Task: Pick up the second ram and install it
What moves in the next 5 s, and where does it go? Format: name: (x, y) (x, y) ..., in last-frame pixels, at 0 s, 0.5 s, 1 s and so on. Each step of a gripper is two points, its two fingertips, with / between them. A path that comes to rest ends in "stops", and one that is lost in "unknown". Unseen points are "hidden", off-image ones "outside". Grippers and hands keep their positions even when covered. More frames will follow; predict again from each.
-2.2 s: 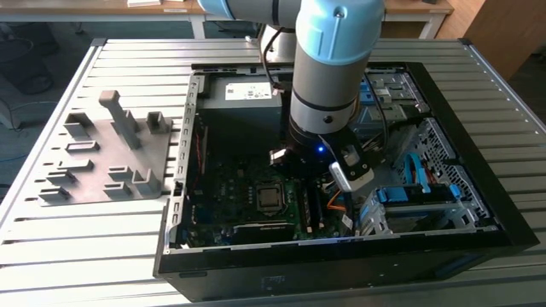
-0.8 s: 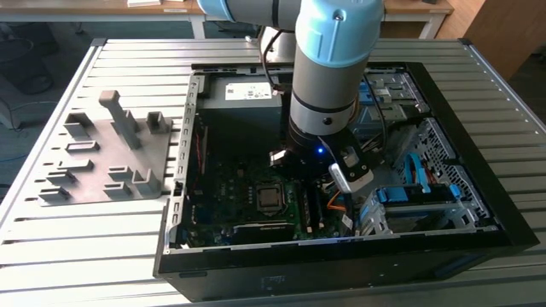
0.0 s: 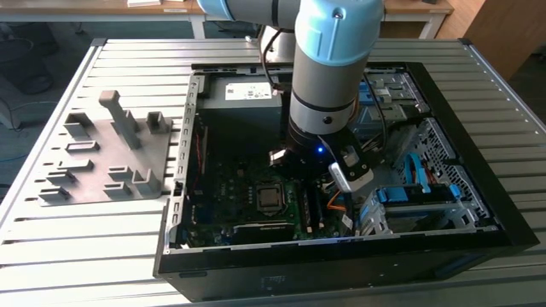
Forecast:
gripper: (305, 187)/(303, 187) (305, 187)/(303, 187) (305, 187)/(303, 187) (305, 187)/(303, 188) (305, 188)/(303, 188) (305, 188)/(303, 188) (307, 188)/(301, 188) (307, 186)/(301, 187) (309, 180)/(303, 180) (310, 173)/(305, 173) (308, 169)/(308, 169)

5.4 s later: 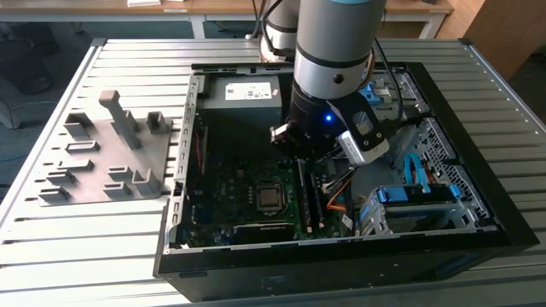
gripper: (308, 169)/(308, 169) (308, 168)/(308, 168) (308, 168)/(308, 168) (307, 165)/(307, 165) (307, 164)/(307, 164) (307, 164)/(307, 164) (307, 164)/(307, 164) (306, 163)/(305, 163) (304, 160)/(304, 160) stops

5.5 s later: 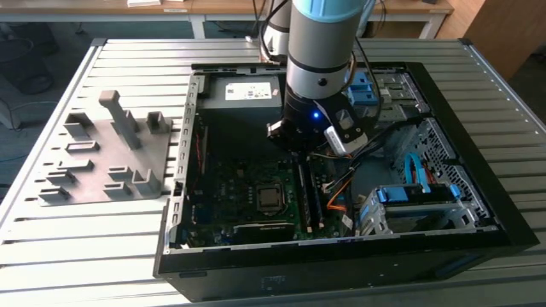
gripper: (301, 161)/(301, 161) (300, 163)/(300, 163) (300, 164)/(300, 164) (300, 165)/(300, 165) (300, 166)/(300, 166) (300, 164)/(300, 164) (301, 160)/(301, 160) (302, 166)/(302, 166) (304, 175)/(304, 175) (305, 184)/(305, 184) (305, 185)/(305, 185)

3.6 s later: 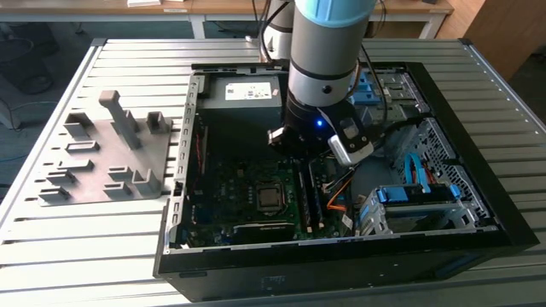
gripper: (303, 167)/(302, 167) (304, 177)/(304, 177) (305, 185)/(305, 185) (305, 185)/(305, 186) (305, 186)/(305, 186) (306, 187)/(305, 187) (306, 192)/(306, 192) (307, 202)/(307, 202) (308, 208)/(307, 208) stops

